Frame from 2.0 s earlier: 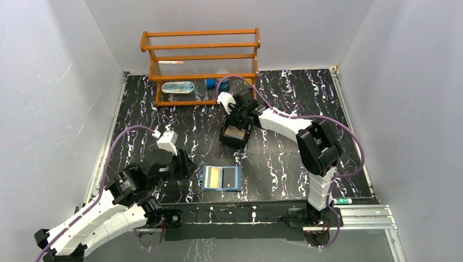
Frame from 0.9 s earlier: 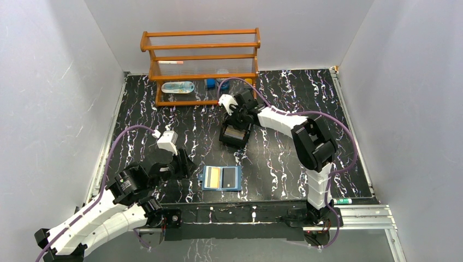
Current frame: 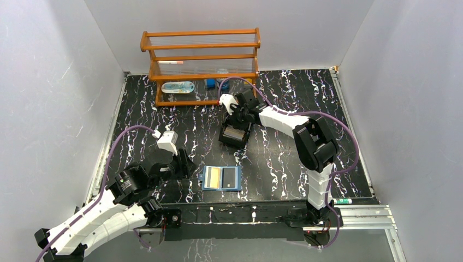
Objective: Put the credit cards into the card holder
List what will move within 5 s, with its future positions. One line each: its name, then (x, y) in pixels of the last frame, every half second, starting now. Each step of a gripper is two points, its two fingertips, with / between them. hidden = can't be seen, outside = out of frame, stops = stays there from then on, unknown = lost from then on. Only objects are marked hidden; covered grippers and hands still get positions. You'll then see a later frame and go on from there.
black credit card: hidden hidden hidden hidden hidden hidden hidden (236, 127) (231, 137) (225, 145) (220, 153)
robot's left gripper: (188, 165)/(196, 166) (188, 165)/(196, 166) (188, 165)/(196, 166) (188, 165)/(196, 166) (189, 165)/(197, 166) (192, 165)/(200, 165) (203, 163)/(210, 163) (213, 152)/(219, 150) (221, 143)/(228, 142) (228, 140)/(228, 140) (216, 159)/(216, 159)
robot's right gripper: (234, 127)/(235, 126) (234, 128)/(235, 127) (234, 127)/(234, 126) (234, 125)/(235, 125) (238, 122)/(238, 121) (237, 122)/(237, 122) (237, 116)/(237, 116) (238, 125)/(238, 125) (238, 134)/(238, 134) (238, 139)/(238, 139) (229, 156)/(236, 157)

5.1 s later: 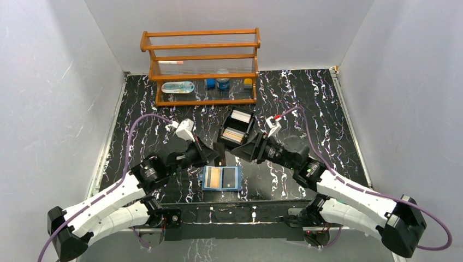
black credit card: (219, 154) (207, 176) (206, 183) (206, 186) (206, 186) (206, 186) (206, 186) (206, 186) (206, 186) (202, 175) (208, 172)
robot's left gripper: (218, 153)/(218, 153) (206, 178)/(206, 178) (205, 184)/(205, 184) (206, 184)/(206, 184) (206, 184)/(206, 184) (206, 184)/(206, 184) (206, 184)/(206, 184) (206, 184)/(206, 184) (206, 184)/(206, 184) (201, 176)/(201, 176) (207, 168)/(207, 168)
robot's right gripper: (232, 151)/(237, 151) (225, 175)/(236, 176) (224, 177)/(236, 178) (218, 175)/(229, 176) (216, 173)/(227, 174) (224, 173)/(236, 175) (220, 173)/(232, 175) (216, 172)/(226, 175) (214, 173)/(223, 175) (209, 173)/(218, 175) (211, 171)/(218, 170)

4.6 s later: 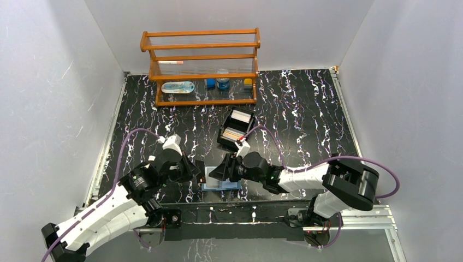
black credit card: (200, 172) (210, 172) (219, 172) (224, 172) (223, 174) stops
robot's left gripper: (200, 170)/(200, 170) (213, 170)/(213, 170) (202, 174)/(205, 173) (198, 181)/(204, 180) (202, 182)/(203, 182) stops
robot's right gripper: (210, 173)/(218, 174) (213, 172)/(216, 171) (223, 174)/(223, 174) (229, 172)/(229, 172) (228, 172)/(228, 172) (225, 175)/(225, 175) stops

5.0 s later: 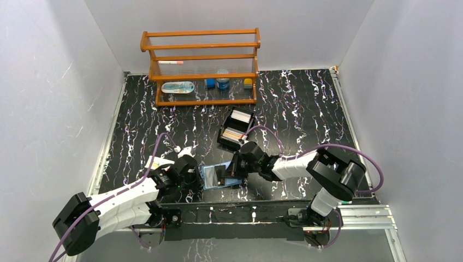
robot's right gripper: (223, 176)/(223, 176) (226, 175)/(226, 175) (227, 175)/(227, 175) (227, 175)/(227, 175) (228, 176)/(228, 176) (229, 176)/(229, 176) (232, 177)/(232, 177) (230, 178)/(230, 178) (226, 176)/(226, 177) (228, 174)/(236, 175) (222, 177)/(228, 178)

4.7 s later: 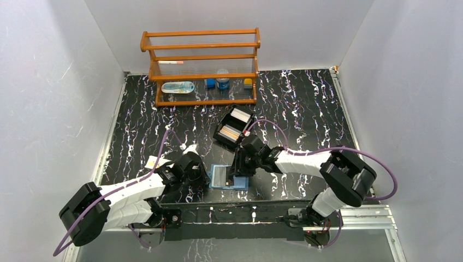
black credit card: hidden hidden hidden hidden hidden hidden hidden hidden (229, 134) (225, 143) (226, 144)
black credit card: hidden hidden hidden hidden hidden hidden hidden hidden (232, 133) (229, 143) (230, 144)
robot's left gripper: (209, 181)/(209, 181) (210, 181)/(210, 181) (209, 182)/(210, 182) (204, 174)/(209, 173) (193, 160)/(200, 160) (183, 160)/(190, 160) (183, 160)/(190, 160) (187, 162)/(194, 162) (204, 161)/(210, 159) (213, 148)/(218, 146) (221, 146)/(223, 145)
robot's right gripper: (228, 174)/(236, 175) (222, 177)/(227, 178) (221, 178)/(229, 177) (224, 153)/(235, 150) (235, 125)/(243, 119) (241, 121)/(248, 113) (243, 116)/(246, 113) (243, 115)/(243, 115) (237, 120)/(237, 120) (229, 145)/(229, 145) (229, 145)/(229, 145)

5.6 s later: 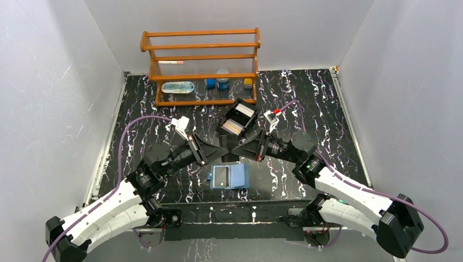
black credit card: (227, 148) (227, 149) (227, 150) (226, 150) (226, 152) (226, 152) (226, 153) (225, 153) (224, 170) (224, 177) (225, 178)
black credit card: (231, 148) (231, 148) (231, 149) (231, 149) (231, 151) (231, 151) (234, 149) (236, 144) (237, 135) (243, 155) (248, 169)
robot's left gripper: (226, 150)/(227, 149) (223, 147)/(223, 148) (222, 147)/(222, 147) (220, 148)/(220, 148) (221, 150)/(221, 150) (221, 151)/(221, 151) (220, 152)/(220, 152) (221, 154)/(221, 154) (220, 173)/(220, 173) (221, 175)/(221, 175) (222, 176)/(222, 176)
robot's right gripper: (233, 150)/(233, 150) (233, 151)/(233, 151) (233, 152)/(233, 152) (234, 152)/(234, 151) (237, 152)/(237, 152) (237, 151)/(237, 151) (242, 149)/(242, 149) (244, 141)/(244, 141) (243, 137)/(243, 137) (250, 161)/(250, 161) (254, 170)/(254, 170)

